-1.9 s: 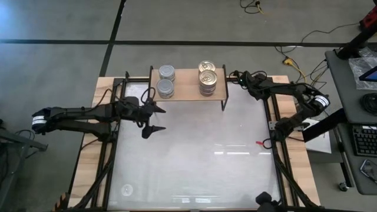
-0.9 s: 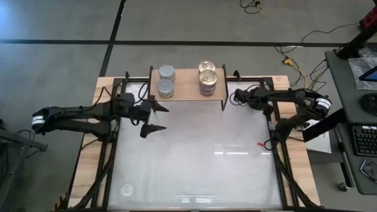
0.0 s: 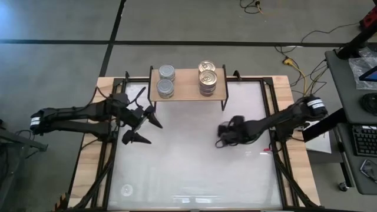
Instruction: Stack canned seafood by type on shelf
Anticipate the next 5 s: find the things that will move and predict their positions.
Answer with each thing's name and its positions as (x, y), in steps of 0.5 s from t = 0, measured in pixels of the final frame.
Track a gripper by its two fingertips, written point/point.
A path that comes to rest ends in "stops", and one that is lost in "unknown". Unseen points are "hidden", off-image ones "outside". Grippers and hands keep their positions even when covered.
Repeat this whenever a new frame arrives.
short silver can: (226, 129) (200, 141) (200, 143) (196, 145) (192, 147) stops
robot's left gripper: (162, 128)/(152, 143) (168, 132)/(159, 145) (175, 133)/(170, 146) (162, 110)/(169, 121) (162, 106)/(170, 118) (165, 112)/(171, 126) (170, 129)/(171, 144) (173, 135)/(173, 151) (180, 144)/(180, 160) (181, 146)/(180, 162) (180, 147)/(179, 163)
robot's right gripper: (231, 131)/(231, 131) (196, 138)/(197, 138) (210, 131)/(212, 129) (204, 144)/(205, 144) (203, 145)/(203, 145) (202, 147)/(203, 141) (202, 150)/(203, 136) (203, 150)/(204, 136) (200, 150)/(201, 136) stops

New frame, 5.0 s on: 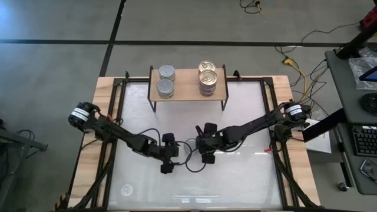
robot's left gripper: (180, 147)/(179, 163) (180, 148)/(179, 160) (180, 148)/(179, 159) (180, 146)/(179, 161) (184, 141)/(184, 156) (188, 140)/(188, 155) (190, 143)/(189, 158) stops
robot's right gripper: (200, 150)/(201, 136) (200, 150)/(201, 136) (200, 150)/(202, 136) (200, 150)/(202, 136) (203, 155)/(204, 141) (203, 157)/(203, 144) (204, 152)/(204, 138) (197, 152)/(198, 139) (200, 151)/(200, 137) stops

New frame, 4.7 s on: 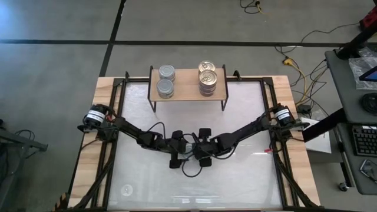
short silver can: (186, 148) (187, 148) (187, 147) (188, 147) (187, 147) (187, 147) (185, 146) (177, 141) (167, 106) (164, 84) (166, 83)
robot's left gripper: (190, 144)/(189, 159) (191, 143)/(190, 158) (190, 143)/(189, 159) (190, 142)/(190, 157) (190, 143)/(190, 158) (191, 141)/(191, 157) (190, 142)/(189, 158) (182, 137)/(179, 154) (166, 97)/(170, 113) (162, 79)/(168, 93) (162, 77)/(168, 91)
robot's right gripper: (195, 150)/(196, 137) (200, 149)/(201, 135) (196, 150)/(197, 137) (201, 148)/(202, 135) (196, 153)/(197, 139) (201, 152)/(203, 138) (203, 152)/(205, 138) (203, 152)/(205, 138) (197, 153)/(200, 138) stops

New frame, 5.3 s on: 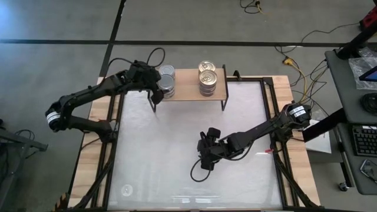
robot's left gripper: (162, 77)/(168, 90) (162, 78)/(168, 90) (162, 78)/(168, 91) (161, 78)/(167, 91) (161, 79)/(167, 92) (162, 80)/(168, 93) (162, 80)/(168, 93) (162, 80)/(168, 93) (160, 77)/(166, 91) (156, 73)/(163, 87) (150, 76)/(157, 90)
robot's right gripper: (199, 155)/(202, 141) (199, 155)/(203, 141) (199, 155)/(203, 141) (190, 143)/(193, 128) (171, 98)/(177, 83) (171, 79)/(173, 76) (165, 81)/(165, 81) (166, 83)/(166, 83) (167, 83)/(167, 83) (168, 83)/(168, 82) (165, 81)/(166, 81)

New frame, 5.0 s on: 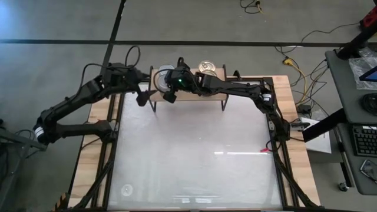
robot's left gripper: (150, 76)/(157, 90) (145, 74)/(155, 84) (145, 77)/(156, 85) (153, 90)/(162, 102) (159, 103)/(164, 117) (159, 115)/(160, 130) (157, 115)/(157, 131) (155, 116)/(155, 132) (152, 115)/(151, 131) (143, 112)/(140, 128) (145, 112)/(145, 128)
robot's right gripper: (165, 81)/(166, 81) (160, 87)/(160, 87) (162, 120)/(162, 120) (164, 149)/(164, 148) (171, 153)/(171, 153) (191, 139)/(191, 139) (216, 125)/(216, 125) (222, 113)/(222, 113) (234, 115)/(234, 115) (237, 118)/(237, 118) (237, 119)/(237, 119)

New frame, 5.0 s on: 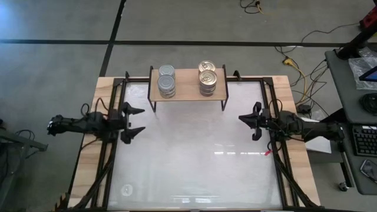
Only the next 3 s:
robot's left gripper: (145, 112)/(145, 128) (149, 116)/(149, 132) stops

